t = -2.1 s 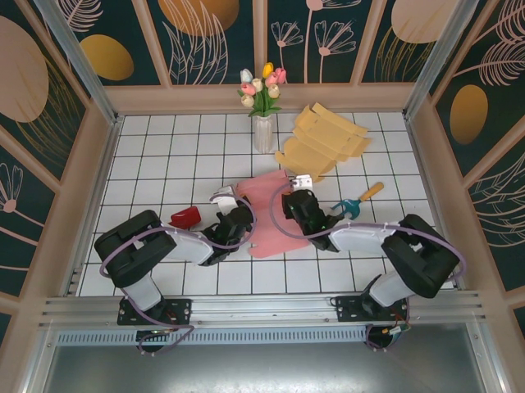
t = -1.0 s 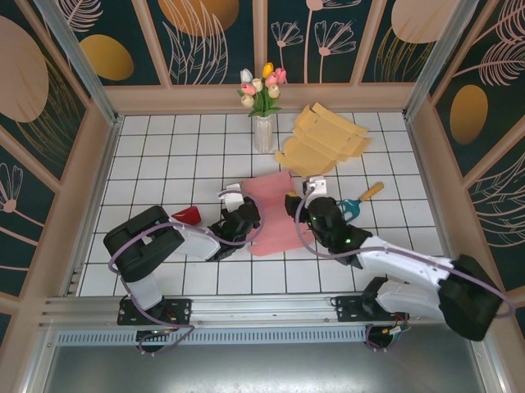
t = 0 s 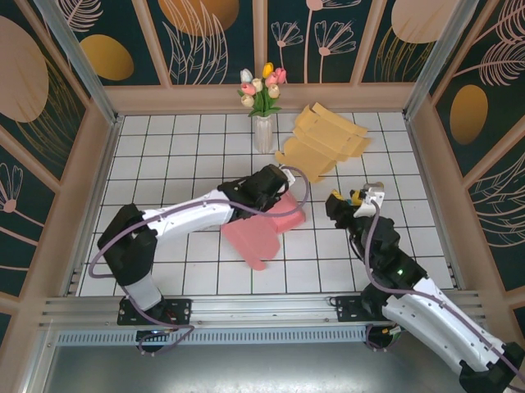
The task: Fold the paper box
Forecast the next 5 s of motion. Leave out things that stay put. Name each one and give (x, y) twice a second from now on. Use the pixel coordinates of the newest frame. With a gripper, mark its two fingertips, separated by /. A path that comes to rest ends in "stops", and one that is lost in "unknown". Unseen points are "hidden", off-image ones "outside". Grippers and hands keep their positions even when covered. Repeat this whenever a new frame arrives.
pink paper box: (262, 224) (264, 220) (263, 215) (262, 210) (262, 210) (262, 209) (256, 207) (257, 207) (257, 206) (255, 200) (255, 196)
robot's left gripper: (265, 185)/(266, 186) (271, 199)/(271, 200) (268, 194)/(268, 195) (267, 190)/(268, 196) (267, 178)/(270, 191) (259, 175)/(263, 188) (264, 164)/(271, 177) (226, 156)/(253, 163) (222, 181)/(246, 186) (242, 188)/(243, 188) (248, 168)/(248, 169)
robot's right gripper: (333, 191)/(350, 191) (333, 192)/(350, 192) (332, 194)/(349, 194) (332, 194)/(348, 194) (331, 195)/(347, 195) (329, 195)/(346, 195) (327, 196)/(344, 196) (326, 196)/(343, 196) (323, 199)/(340, 198) (322, 199)/(339, 198) (306, 187)/(324, 181)

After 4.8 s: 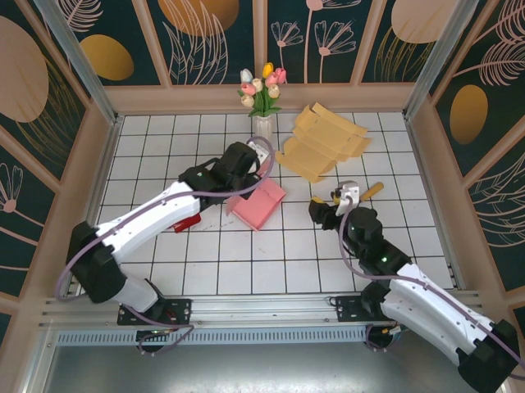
pink paper box: (254, 196) (257, 196) (260, 195) (263, 195) (266, 200) (269, 203) (269, 201) (270, 200) (271, 198) stops
robot's left gripper: (248, 173)/(249, 173) (259, 174)/(259, 174) (255, 166)/(255, 167) (258, 166)/(258, 166) (257, 171)/(257, 171) (257, 174)/(258, 175) (259, 170)/(260, 170) stops
robot's right gripper: (314, 197)/(331, 194) (285, 169)/(301, 158) (277, 182)/(289, 174) (280, 188)/(289, 184) (283, 195)/(292, 191) (288, 203)/(297, 198) (288, 205)/(297, 199) (287, 200)/(295, 195) (294, 200)/(295, 199) (296, 195)/(298, 194) (295, 188)/(307, 181)

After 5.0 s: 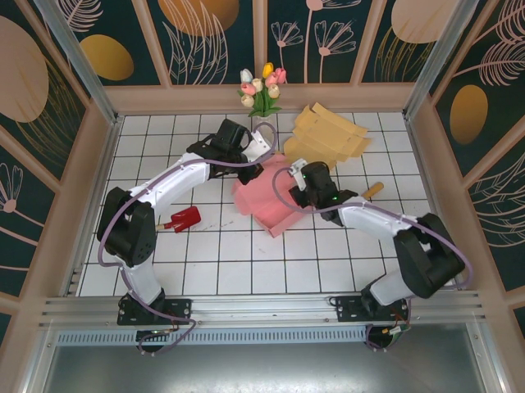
pink paper box: (271, 195) (266, 204) (262, 201) (263, 202) (263, 203) (263, 205) (264, 208) (265, 204) stops
robot's left gripper: (260, 169)/(260, 170) (257, 174)/(257, 174) (256, 175)/(256, 176) (259, 179)/(259, 179) (263, 183)/(263, 184) (264, 187)/(264, 187) (266, 190)/(266, 191) (251, 170)/(259, 179) (202, 175)/(214, 174) (221, 175)/(230, 174) (233, 181)/(240, 180)
robot's right gripper: (295, 189)/(306, 181) (300, 178)/(313, 170) (305, 177)/(314, 166) (288, 182)/(294, 170) (278, 188)/(281, 177) (279, 189)/(280, 184) (279, 194)/(280, 189) (282, 190)/(283, 189) stops

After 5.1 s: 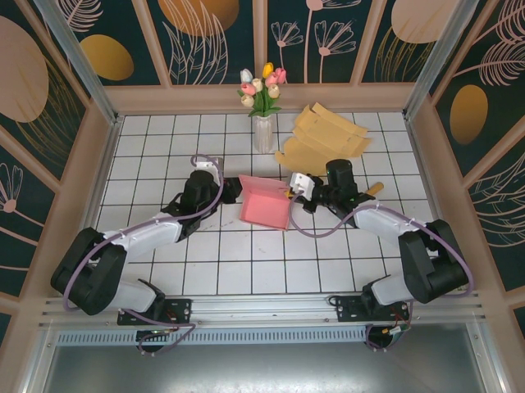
pink paper box: (266, 202) (266, 210) (266, 216) (265, 218) (264, 220) (263, 221) (263, 222) (263, 223) (264, 223) (267, 223) (267, 219)
robot's left gripper: (234, 181)/(240, 181) (237, 193)/(242, 193) (236, 201)/(240, 201) (235, 204)/(239, 204) (222, 203)/(227, 203) (240, 210)/(244, 210) (227, 221)/(230, 221) (217, 207)/(223, 207) (232, 209)/(240, 209) (240, 216)/(250, 217) (238, 217)/(249, 218)
robot's right gripper: (286, 191)/(286, 191) (286, 202)/(287, 200) (285, 213)/(286, 203) (287, 217)/(287, 208) (287, 216)/(287, 208) (287, 217)/(287, 209) (287, 225)/(287, 217) (291, 230)/(289, 218) (294, 234)/(291, 221) (295, 238)/(292, 224) (292, 225)/(294, 206)

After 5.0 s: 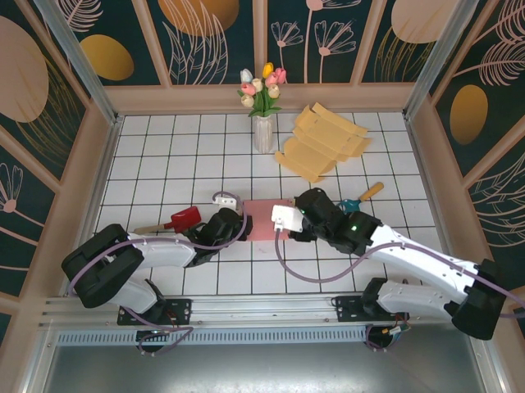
robot's left gripper: (238, 217)/(249, 218) (237, 217)/(248, 217) (234, 216)/(248, 216) (232, 216)/(258, 206) (229, 213)/(256, 206) (224, 216)/(251, 210) (229, 218)/(252, 212) (217, 214)/(245, 209) (227, 216)/(254, 212) (231, 222)/(255, 219) (234, 225)/(256, 219)
robot's right gripper: (291, 224)/(294, 206) (289, 191)/(304, 186) (287, 206)/(301, 204) (284, 212)/(299, 210) stops

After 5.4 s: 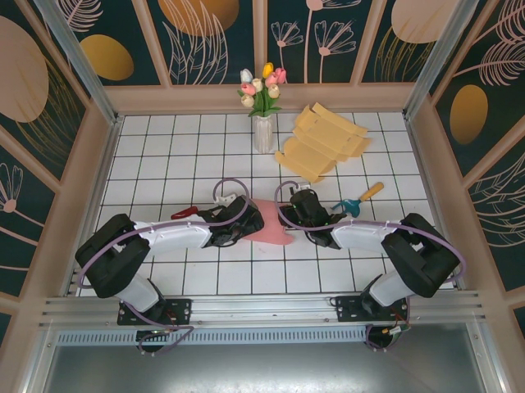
robot's right gripper: (283, 210)/(298, 208) (284, 211)/(299, 209) (283, 221)/(295, 219) (280, 239)/(291, 237) (276, 240)/(284, 239) (275, 240)/(283, 239) (275, 240)/(283, 239) (277, 242)/(284, 241) (277, 244)/(286, 242) (275, 239)/(286, 237) (277, 232)/(290, 231)

